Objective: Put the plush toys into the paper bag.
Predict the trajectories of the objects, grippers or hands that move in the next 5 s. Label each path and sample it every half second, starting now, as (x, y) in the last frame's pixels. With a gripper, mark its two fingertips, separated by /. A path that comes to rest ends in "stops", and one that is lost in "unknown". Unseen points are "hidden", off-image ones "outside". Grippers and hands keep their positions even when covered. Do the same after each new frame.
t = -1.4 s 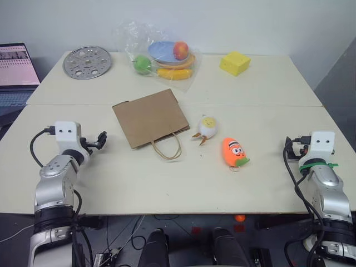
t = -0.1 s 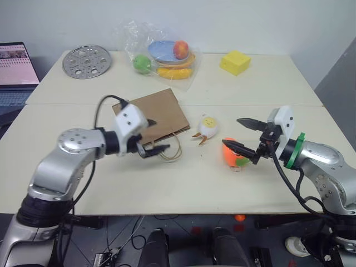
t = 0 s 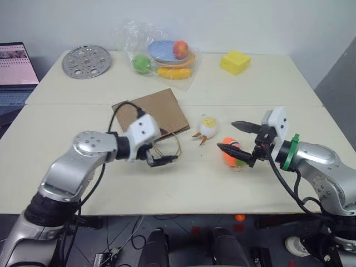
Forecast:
brown paper bag: (151, 119) (152, 119) (152, 120) (152, 120) (152, 118) (153, 117) (151, 116) (149, 114) (156, 107) (158, 106) (159, 105)
left gripper: (178, 157)/(167, 132) (178, 160)/(171, 142) (178, 163)/(174, 152) (179, 164)/(177, 161) (174, 140)/(172, 137) (168, 116)/(166, 113) (157, 77)/(154, 74) (142, 33)/(140, 29) (150, 63)/(148, 60) (154, 74)/(152, 71) (156, 76)/(154, 73)
right gripper: (217, 144)/(231, 123) (215, 145)/(230, 124) (213, 146)/(228, 125) (211, 147)/(226, 126) (191, 137)/(200, 126) (171, 128)/(174, 126) (166, 133)/(169, 131) (166, 142)/(170, 140) (163, 125)/(165, 123) (192, 106)/(206, 99) (198, 128)/(214, 118)

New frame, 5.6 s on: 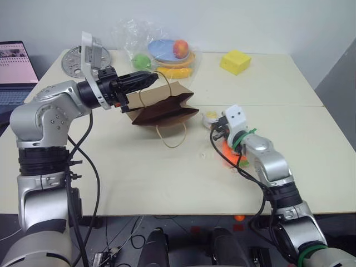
brown paper bag: (161, 106) (157, 106) (157, 109) (158, 111) (160, 113) (161, 114) (162, 114) (163, 114) (163, 114) (162, 114) (160, 113)
white and yellow egg plush: (211, 122) (200, 116) (173, 114) (163, 117) (165, 124) (165, 130) stops
orange carrot plush: (234, 153) (234, 153) (234, 153) (234, 153) (234, 153) (234, 153) (218, 144) (203, 135) (186, 127) (178, 122) (170, 117)
left gripper: (159, 77)/(156, 74) (160, 76)/(158, 73) (168, 78)/(165, 75) (169, 79)/(167, 76) (169, 80)/(167, 77) (167, 81)/(166, 78) (168, 81)/(167, 78) (169, 81)/(167, 78) (170, 82)/(169, 79) (171, 84)/(169, 81) (171, 86)/(170, 84)
right gripper: (210, 126)/(216, 121) (202, 121)/(208, 115) (175, 117)/(180, 113) (175, 120)/(184, 112) (193, 129)/(207, 116) (220, 143)/(240, 128) (211, 140)/(225, 129) (201, 137)/(210, 130) (188, 132)/(194, 127) (176, 125)/(183, 119) (164, 117)/(172, 111)

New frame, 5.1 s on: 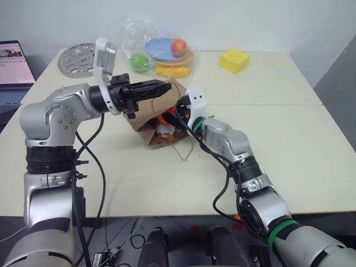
brown paper bag: (160, 113) (162, 113) (162, 114) (161, 115) (164, 119) (158, 124) (160, 124) (162, 125) (166, 125) (170, 125) (183, 132)
white and yellow egg plush: (165, 130) (166, 130) (166, 130) (164, 130) (165, 131) hidden hidden (158, 133) hidden hidden hidden
orange carrot plush: (168, 116) (176, 113) (178, 113) (176, 114) (175, 117) (161, 122) (163, 122) (164, 121) (163, 121) (164, 120) hidden
left gripper: (171, 87)/(170, 84) (172, 86)/(170, 83) (171, 87)/(170, 84) (171, 88)/(169, 86) (160, 68)/(159, 65) (154, 65)/(152, 62) (148, 107)/(136, 96) (148, 135)/(125, 120) (154, 135)/(135, 126) (155, 134)/(145, 131) (162, 135)/(155, 130)
right gripper: (162, 115)/(170, 110) (173, 118)/(189, 109) (175, 138)/(191, 128) (169, 162)/(178, 152) (179, 129)/(184, 125) (179, 98)/(182, 96) (183, 105)/(191, 87) (187, 113)/(198, 82) (195, 121)/(203, 88) (200, 127)/(208, 92) (218, 131)/(226, 98)

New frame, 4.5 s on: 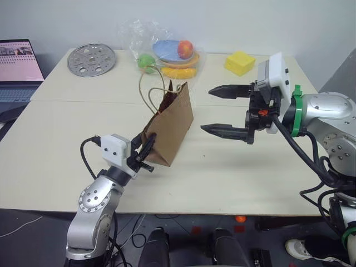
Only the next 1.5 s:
brown paper bag: (170, 125) (183, 132) (197, 139) (208, 145)
orange carrot plush: (164, 120) hidden hidden (212, 133)
left gripper: (155, 134)/(145, 131) (162, 135)/(155, 130) (168, 135)/(164, 129) (167, 133)/(166, 122)
right gripper: (200, 127)/(208, 92) (218, 131)/(226, 98) (236, 136)/(245, 104) (251, 139)/(260, 109)

